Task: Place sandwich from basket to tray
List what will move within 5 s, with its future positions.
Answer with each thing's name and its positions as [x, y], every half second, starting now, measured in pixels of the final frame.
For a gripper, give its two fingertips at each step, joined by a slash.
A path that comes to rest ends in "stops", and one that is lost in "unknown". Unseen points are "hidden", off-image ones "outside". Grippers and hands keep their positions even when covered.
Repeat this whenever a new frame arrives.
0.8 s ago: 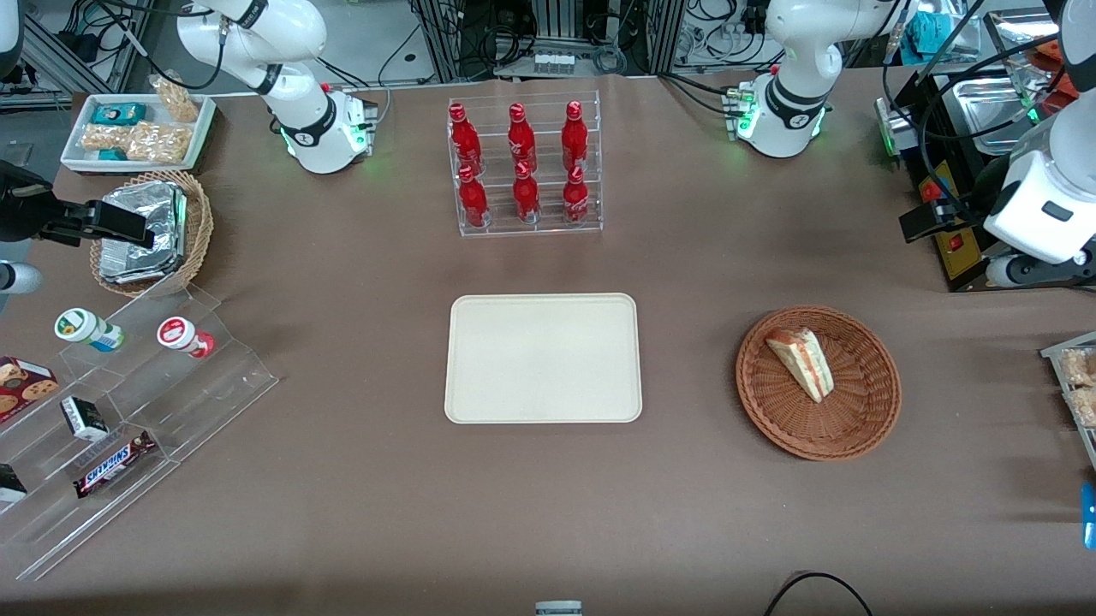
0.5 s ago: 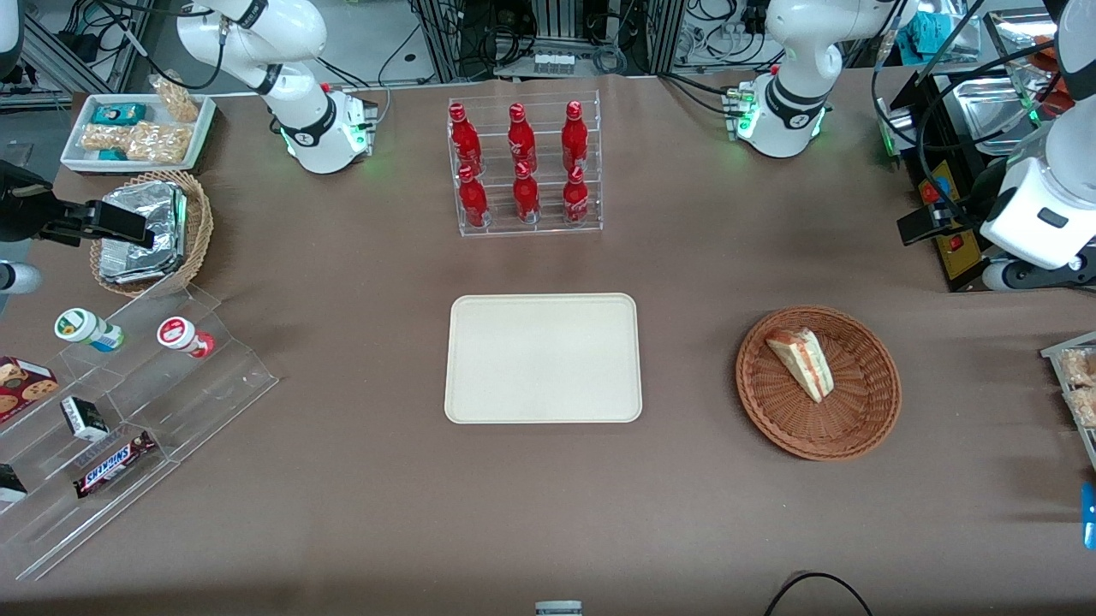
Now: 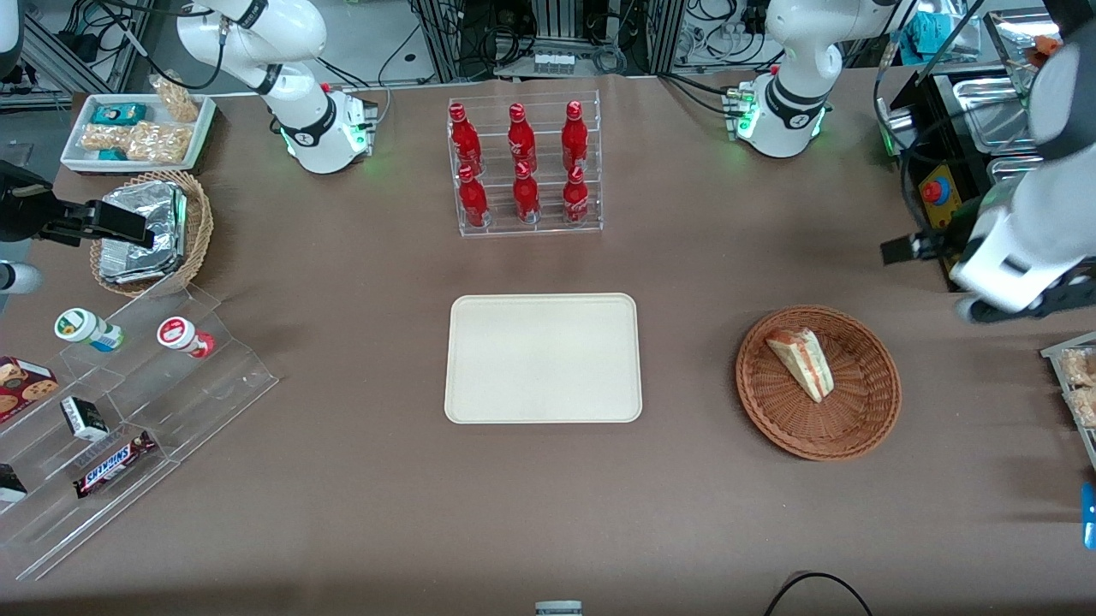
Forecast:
triangular sandwich: [801, 363] [801, 363] [801, 363] [804, 364] [806, 366] [784, 370] [681, 363] [558, 348] [535, 346] stops
gripper: [891, 255]/[960, 241] [837, 321]/[892, 302] [802, 344]/[845, 318] [783, 351]/[817, 321] [785, 346]/[807, 326] [799, 348]/[805, 344] [671, 322]/[677, 320] [555, 311]/[562, 311] [527, 320]/[550, 318] [567, 332]/[618, 319] [763, 258]/[826, 241]

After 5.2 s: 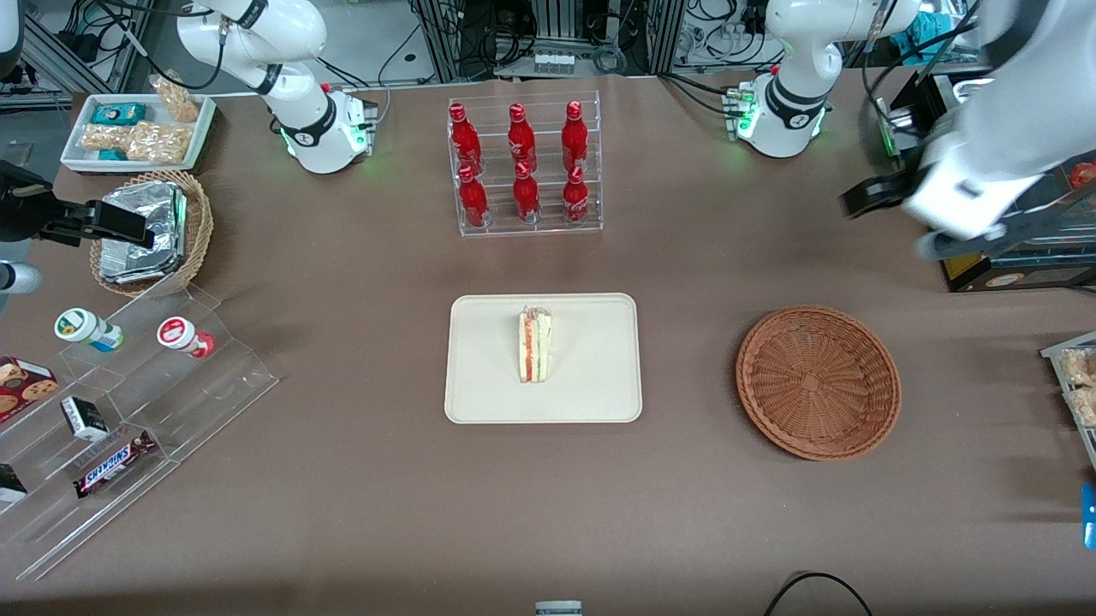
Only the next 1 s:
gripper: [852, 213]/[921, 196] [894, 194]/[966, 178] [892, 191]/[965, 175]

